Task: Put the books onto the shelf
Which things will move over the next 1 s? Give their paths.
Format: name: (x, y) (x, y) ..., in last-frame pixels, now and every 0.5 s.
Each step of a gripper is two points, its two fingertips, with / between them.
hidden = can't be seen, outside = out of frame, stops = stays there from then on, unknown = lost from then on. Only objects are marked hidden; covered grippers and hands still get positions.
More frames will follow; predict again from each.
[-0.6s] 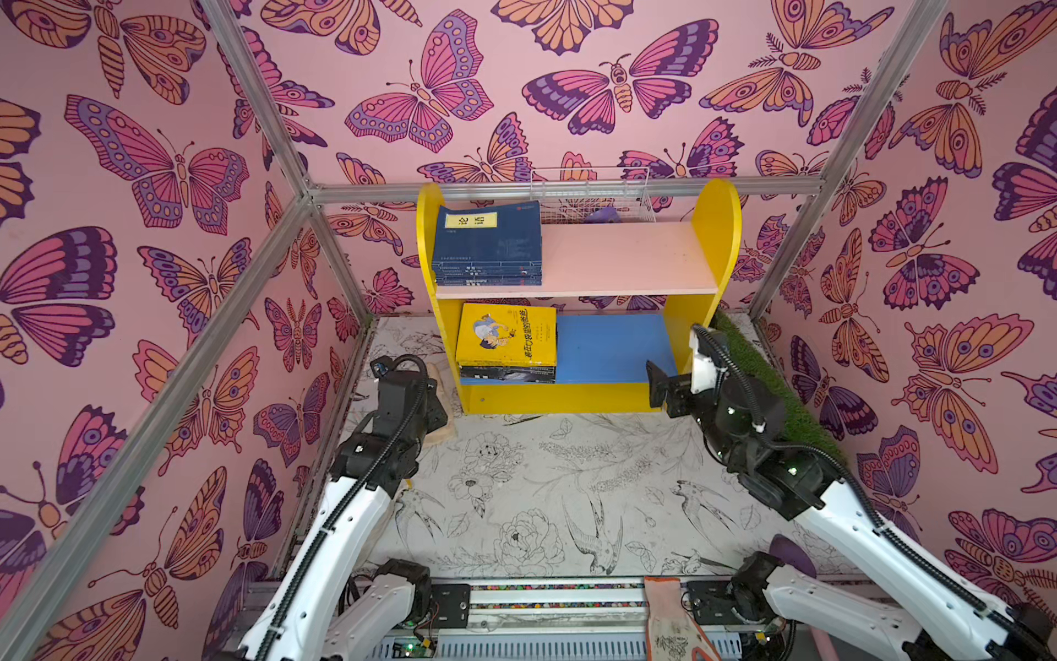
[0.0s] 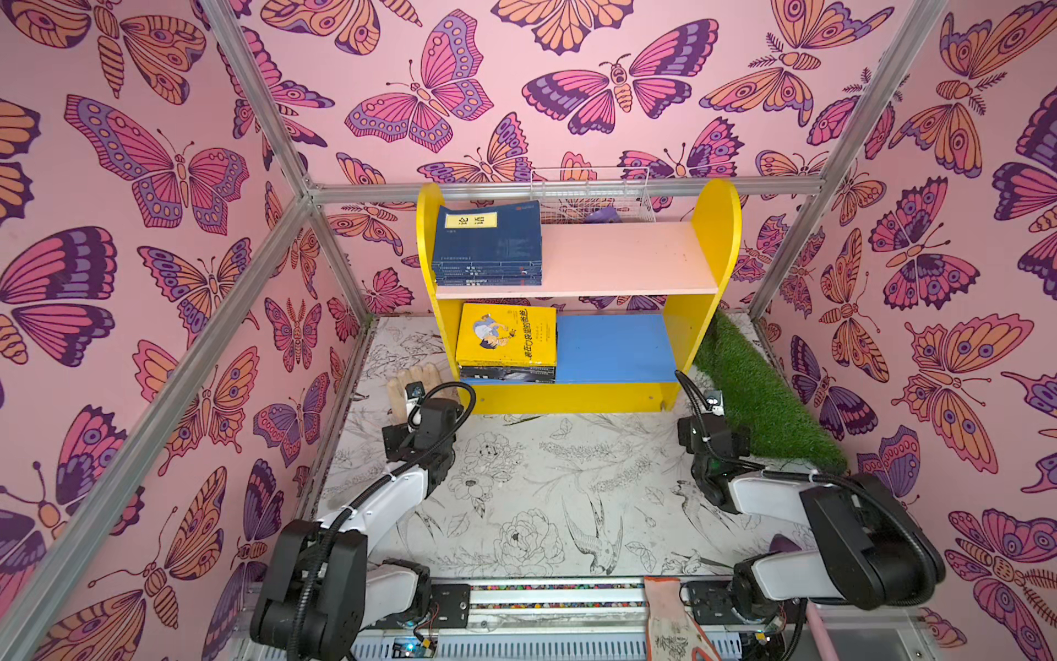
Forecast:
robot's left gripper: (390, 429)/(432, 418) (389, 427)/(428, 410) (368, 427)/(405, 405)

